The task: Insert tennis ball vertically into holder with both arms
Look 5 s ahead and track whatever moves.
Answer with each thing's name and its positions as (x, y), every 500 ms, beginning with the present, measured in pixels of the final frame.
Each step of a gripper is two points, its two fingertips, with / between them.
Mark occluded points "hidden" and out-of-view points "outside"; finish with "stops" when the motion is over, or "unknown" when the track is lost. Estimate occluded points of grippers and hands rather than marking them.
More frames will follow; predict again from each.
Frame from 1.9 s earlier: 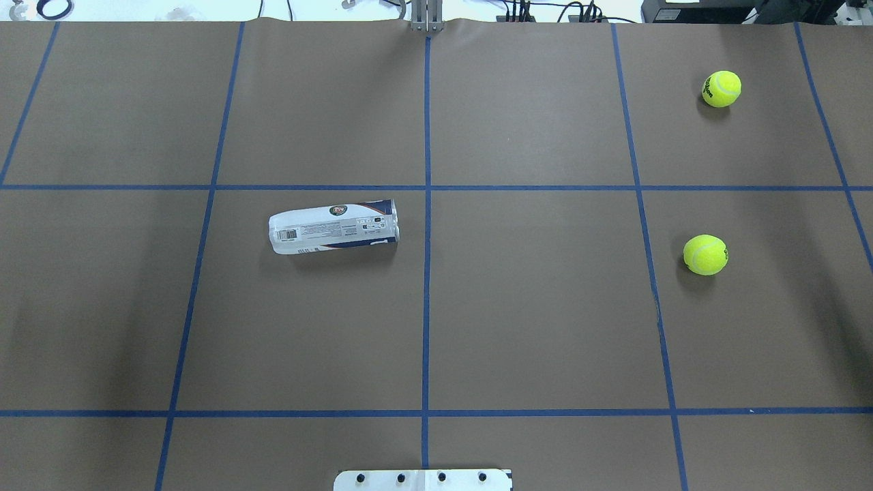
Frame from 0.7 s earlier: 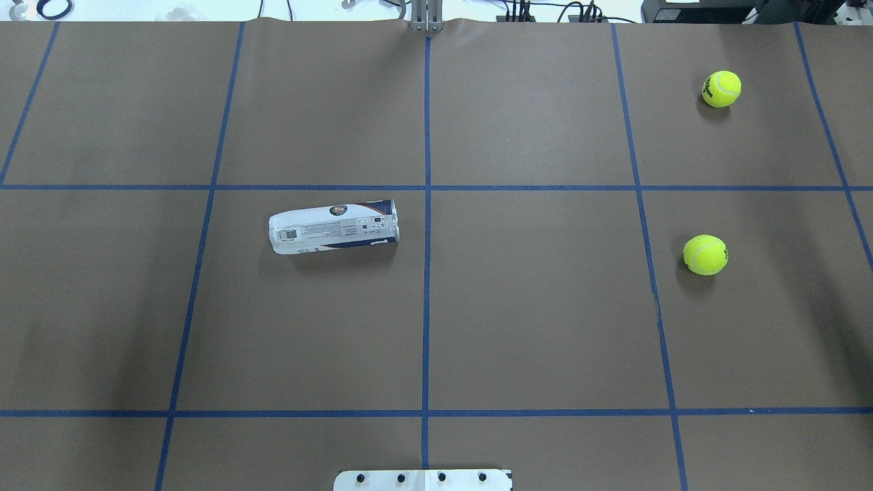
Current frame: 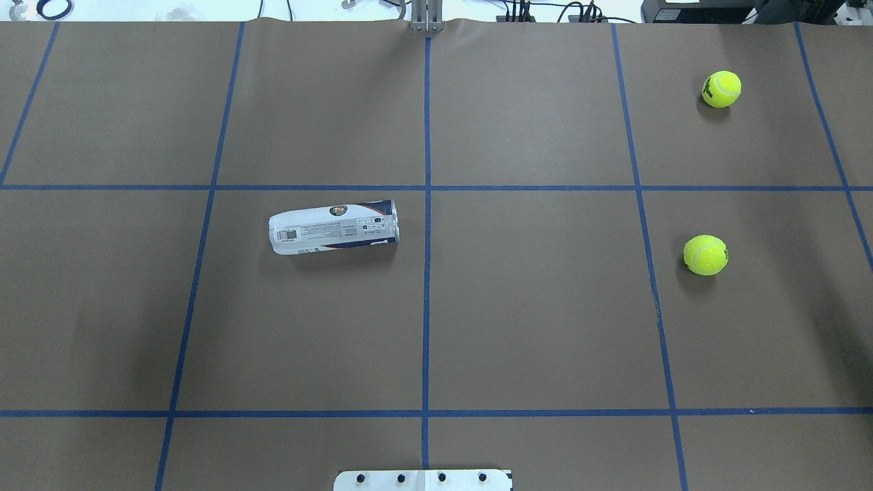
robot's left gripper: outside (31, 177)/(67, 187) (185, 178)/(211, 202) (278, 190)/(298, 216) (342, 169)/(371, 211) (361, 189)/(373, 239) (372, 197)/(376, 248) (383, 195)/(387, 245) stops

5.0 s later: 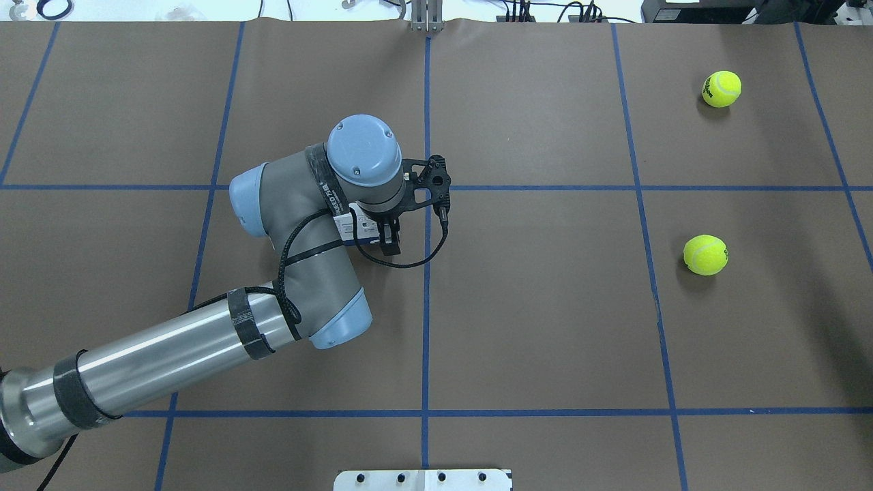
clear tennis ball can: (334, 226) (334, 226) (334, 225) (338, 205) (363, 158) (396, 142) (413, 156) (429, 176) (438, 196) (438, 200) (439, 207)
robot's left gripper: (387, 196)/(391, 242) (389, 195)/(393, 242) (389, 192)/(393, 233) (391, 175)/(396, 215) (408, 111)/(421, 157) (422, 66)/(451, 110) (418, 99)/(453, 136) (422, 138)/(458, 171) (423, 141)/(460, 174) (424, 145)/(460, 178) (426, 156)/(462, 189)
robot's right gripper: outside outside outside outside outside (869, 205)/outside (801, 219)/(848, 211) (727, 247)/(776, 242) (690, 256)/(741, 251) (683, 256)/(732, 250) (687, 257)/(725, 254)

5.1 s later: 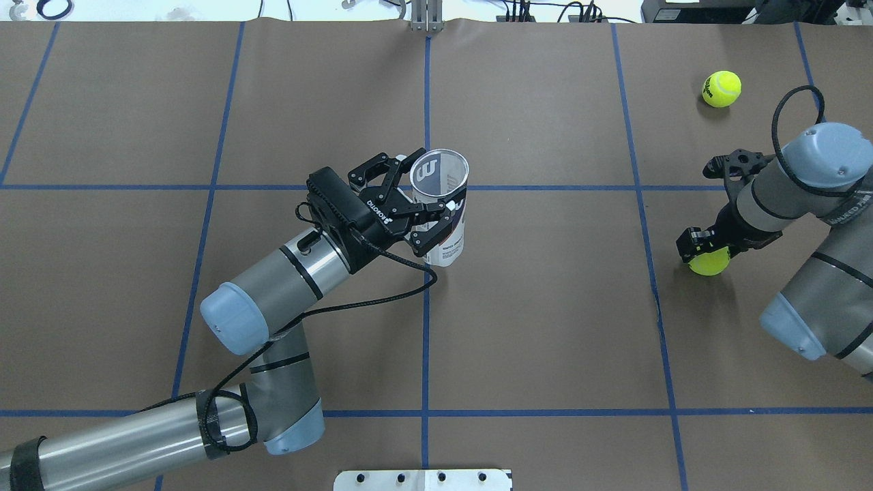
clear tennis ball can: (439, 209) (441, 224) (440, 233) (439, 239) (438, 246) (436, 251) (435, 252) (435, 254) (436, 258) stops
yellow tennis ball: (708, 255) (692, 245) (666, 229) (614, 196) (561, 164) (517, 144) (489, 157) (462, 172) (442, 198) (436, 214) (436, 222)
robot's left gripper: (426, 157)/(461, 190) (428, 177)/(462, 211) (425, 179)/(458, 217) (428, 191)/(460, 229) (429, 200)/(461, 239) (427, 206)/(458, 244) (426, 206)/(458, 246) (426, 207)/(458, 246) (427, 209)/(459, 250) stops
robot's right gripper: (687, 257)/(722, 253) (670, 245)/(705, 242) (641, 224)/(677, 224) (589, 189)/(627, 193) (536, 157)/(577, 167) (493, 136)/(535, 152) (465, 142)/(508, 162) (437, 162)/(480, 182) (417, 187)/(460, 207) (413, 205)/(456, 224) (414, 213)/(458, 232)

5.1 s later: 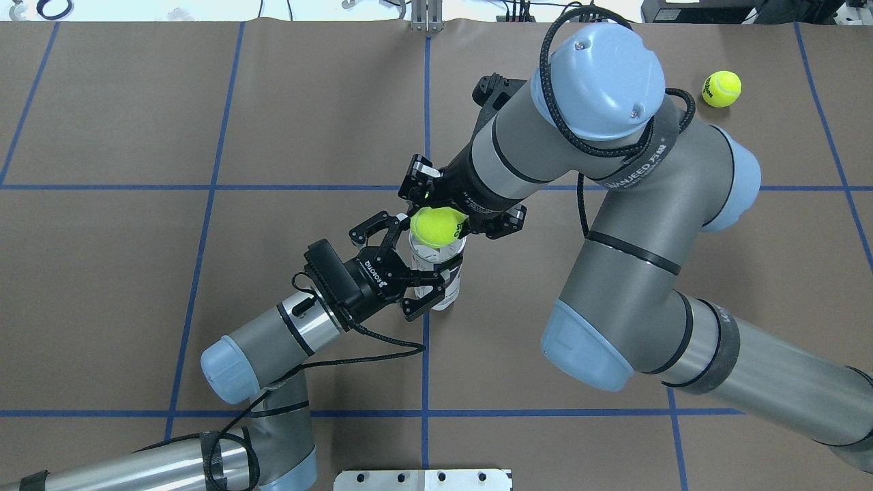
yellow tennis ball: (436, 224) (438, 236) (437, 263) (436, 282) stops
yellow tennis ball: (722, 89) (722, 89) hidden hidden (722, 89) (722, 89) (722, 89) (722, 89) (722, 89) (721, 86) (723, 70)
robot's left gripper: (428, 214)/(461, 255) (428, 215)/(461, 256) (429, 220)/(463, 263) (429, 222)/(463, 266) (431, 224)/(464, 268) stops
robot's right gripper: (415, 213)/(460, 233) (413, 214)/(473, 240) (428, 203)/(489, 231) (471, 169)/(529, 200) (582, 125)/(638, 146) (668, 84)/(720, 94) (696, 81)/(745, 85) (704, 89)/(753, 89) (700, 85)/(748, 84) (699, 90)/(742, 89) (703, 86)/(737, 85)

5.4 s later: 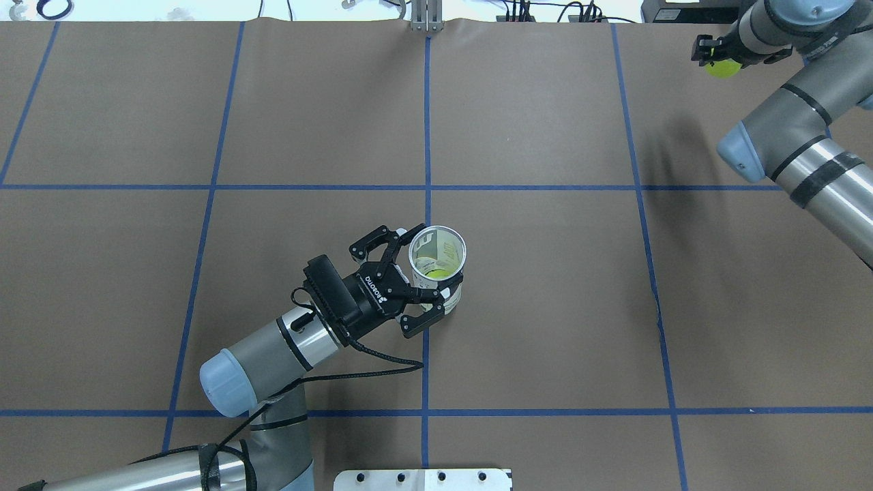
yellow tennis ball: (724, 59) (596, 138) (506, 210) (470, 247) (452, 265) (446, 267) (443, 267) (440, 265) (437, 263) (438, 269) (439, 273)
robot's right gripper: (700, 62)/(737, 63) (578, 129)/(619, 146) (480, 200)/(524, 224) (445, 235)/(490, 257) (428, 257)/(474, 277) (424, 259)/(469, 278) (422, 259)/(467, 277) (420, 257)/(465, 276) (416, 253)/(468, 275) (413, 245)/(476, 271) (454, 207)/(516, 236)

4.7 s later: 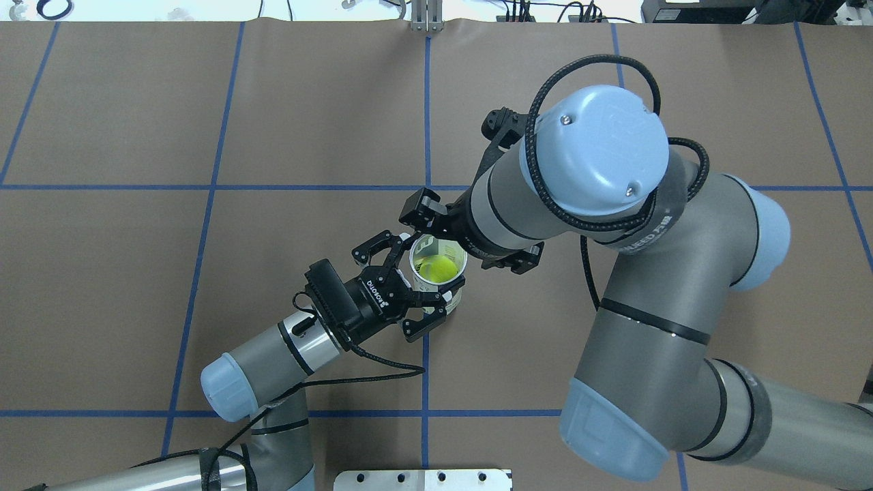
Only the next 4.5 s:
robot's left gripper: (431, 233)/(463, 276) (426, 229)/(463, 279) (381, 223)/(418, 275) (263, 173)/(303, 218) (174, 117)/(223, 148) (131, 98)/(176, 121) (60, 85)/(107, 101) outside/(30, 121) outside outside
robot's right gripper: (421, 234)/(484, 261) (477, 190)/(539, 220) (538, 174)/(599, 199) (604, 163)/(666, 174) (672, 139)/(734, 142) (724, 122)/(786, 122) (766, 110)/(827, 112) (844, 115)/outside outside outside

